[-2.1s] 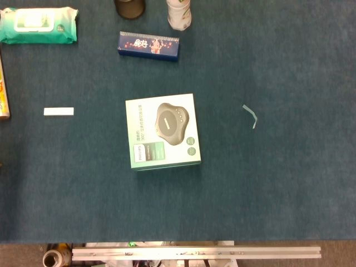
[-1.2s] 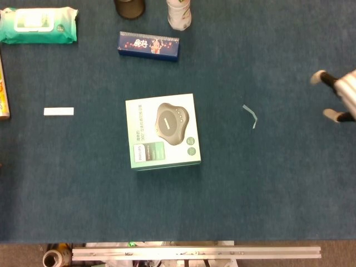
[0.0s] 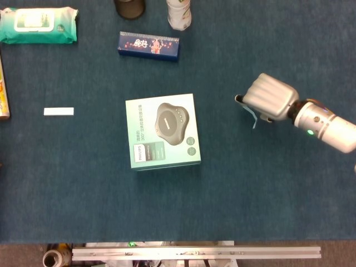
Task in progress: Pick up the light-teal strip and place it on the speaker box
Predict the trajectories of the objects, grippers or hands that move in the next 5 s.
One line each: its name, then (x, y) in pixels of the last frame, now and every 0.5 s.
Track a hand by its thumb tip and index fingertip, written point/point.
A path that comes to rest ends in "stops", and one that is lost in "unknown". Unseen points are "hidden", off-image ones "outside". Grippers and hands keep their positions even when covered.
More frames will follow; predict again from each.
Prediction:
light-teal paper strip: (252, 115) (252, 118) (250, 121) (250, 121) (250, 121) (250, 121) (250, 121) (251, 122) (253, 124) (247, 121) (218, 111)
right robot hand: (261, 116)/(241, 104) (256, 115)/(240, 106) (257, 113)/(242, 104) (257, 116)/(243, 108) (251, 118)/(240, 111) (251, 114)/(243, 108) (251, 114)/(244, 109) (251, 115)/(246, 111) (250, 115)/(248, 114) (247, 115)/(246, 112) (227, 107)/(226, 104)

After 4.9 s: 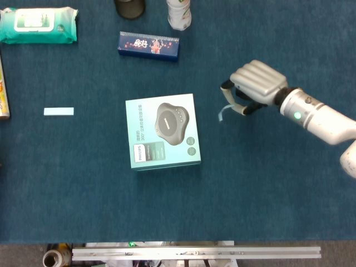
light-teal paper strip: (224, 111) (194, 113) (166, 127) (172, 120) (171, 125) (171, 120) (172, 125) (175, 123) stops
right robot hand: (233, 107)/(232, 104) (202, 109)/(203, 106) (176, 122)/(176, 118) (181, 114)/(181, 111) (180, 119)/(180, 116) (179, 112)/(179, 110) (179, 117)/(179, 113) (181, 117)/(176, 107) (183, 122)/(165, 96) (201, 96)/(186, 67) (282, 69)/(276, 53)

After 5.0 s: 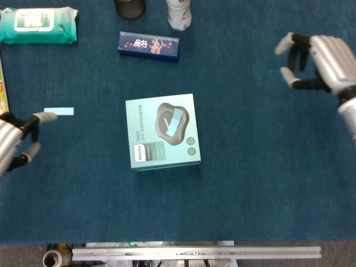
right robot hand: (282, 69)/(276, 53) (311, 58)/(306, 45) (316, 52)/(311, 40) (322, 49)/(317, 38) (330, 48)/(325, 37) (336, 48)/(331, 36) (341, 47)/(336, 35) (344, 47)/(339, 36) stops
left robot hand: (38, 144)/(56, 117) (84, 147)/(111, 127) (114, 145)/(146, 126) (128, 143)/(159, 123) (134, 148)/(166, 130) (138, 150)/(170, 133) (141, 150)/(173, 133) (142, 149)/(175, 132) (138, 148)/(170, 130) (136, 150)/(168, 132) (138, 152)/(171, 133)

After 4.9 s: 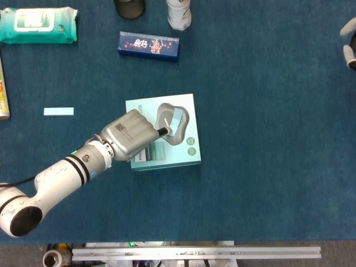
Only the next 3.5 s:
right robot hand: (345, 46)/(341, 34) (349, 46)/(345, 34) (353, 46)/(349, 34) (355, 46)/(352, 33) (355, 45)/(351, 33) (354, 45)/(350, 33) (355, 45)/(353, 32) outside
left robot hand: (137, 151)/(170, 132) (140, 152)/(173, 135) (141, 151)/(173, 132) (141, 147)/(173, 128) (137, 148)/(169, 128) (135, 151)/(168, 131) (133, 149)/(166, 126) (122, 138)/(156, 107)

